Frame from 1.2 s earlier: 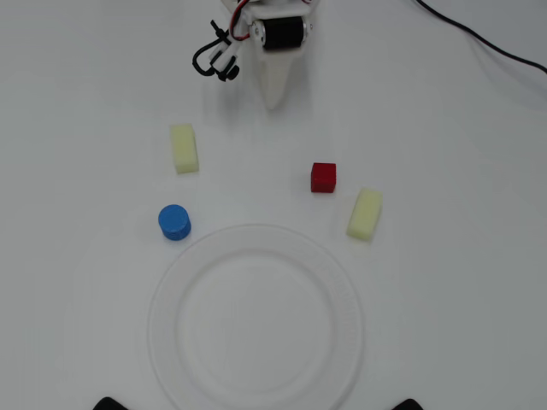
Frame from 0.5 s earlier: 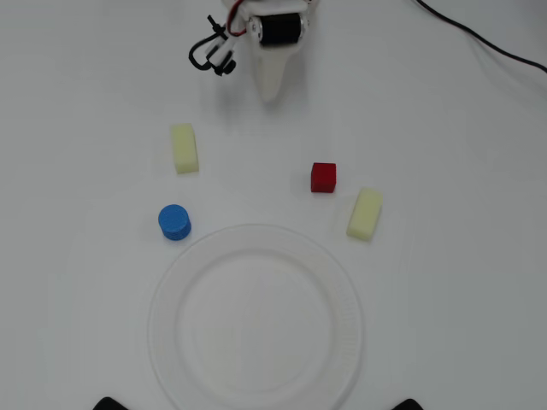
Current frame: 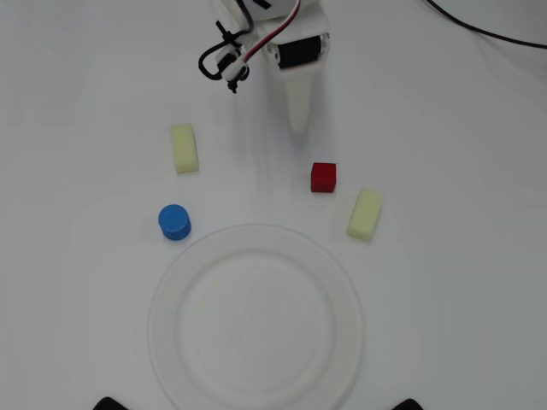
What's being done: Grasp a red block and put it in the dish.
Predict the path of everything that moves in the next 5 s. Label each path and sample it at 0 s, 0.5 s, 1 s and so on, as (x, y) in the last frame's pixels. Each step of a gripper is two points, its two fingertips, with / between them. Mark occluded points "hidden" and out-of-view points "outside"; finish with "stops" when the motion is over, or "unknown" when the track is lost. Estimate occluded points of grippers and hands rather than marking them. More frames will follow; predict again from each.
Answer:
red block: (323, 178) (323, 178) (323, 178) (320, 175) (296, 180) (258, 229) (253, 277) (258, 290) stops
white robot gripper: (298, 133)/(294, 114) (327, 169)/(320, 139) (328, 195)/(321, 163) (327, 192)/(320, 165) (302, 199)/(297, 178) (264, 250)/(260, 224) (261, 292)/(253, 263) (263, 268)/(254, 232) (254, 193)/(250, 161) (247, 115)/(243, 100) (244, 120)/(244, 102)

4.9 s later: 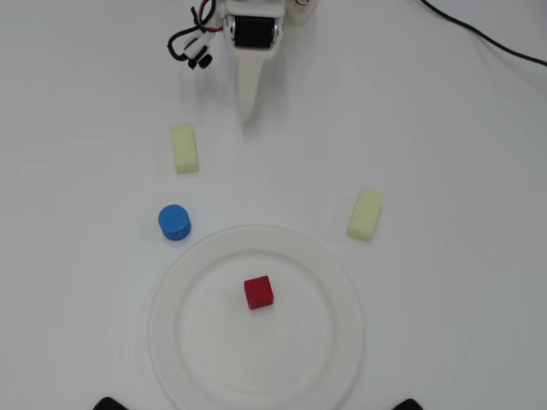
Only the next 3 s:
white robot gripper: (244, 122)/(244, 102) (244, 113)/(244, 102) (244, 104)/(244, 101) stops

